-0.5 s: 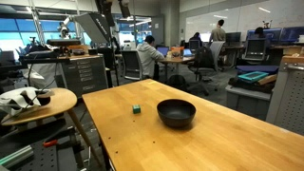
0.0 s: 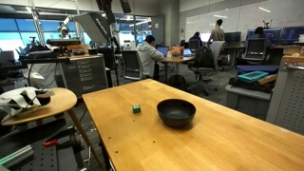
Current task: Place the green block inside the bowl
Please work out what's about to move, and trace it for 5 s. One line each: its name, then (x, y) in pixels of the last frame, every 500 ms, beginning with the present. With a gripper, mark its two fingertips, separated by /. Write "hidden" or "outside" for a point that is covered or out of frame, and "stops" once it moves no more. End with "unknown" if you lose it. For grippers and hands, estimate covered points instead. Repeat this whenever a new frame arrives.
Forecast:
green block: (136, 109) (136, 109) (136, 109) (136, 109) (136, 109) (136, 109) (136, 109) (136, 109) (136, 109) (138, 108) (144, 102)
gripper: (128, 12)/(114, 22) (130, 18)/(116, 27) (137, 41)/(126, 45) (142, 62)/(133, 62) (144, 78)/(138, 74) (139, 90)/(136, 84) (139, 100)/(138, 94) (136, 110)/(135, 103) (136, 113)/(135, 108) (137, 111)/(136, 107) (142, 107)/(142, 104)

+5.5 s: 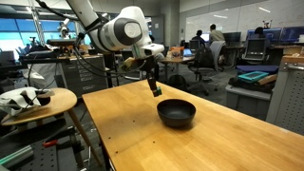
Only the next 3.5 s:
green block: (157, 91) (172, 89) (172, 95) (176, 108) (179, 115) stops
gripper: (156, 96)/(155, 92) (171, 94)/(168, 89) (172, 100)/(168, 95) (177, 113)/(173, 107) (181, 120)/(177, 114) (187, 117)/(178, 107) (190, 107)/(180, 97) (182, 95)/(169, 88)

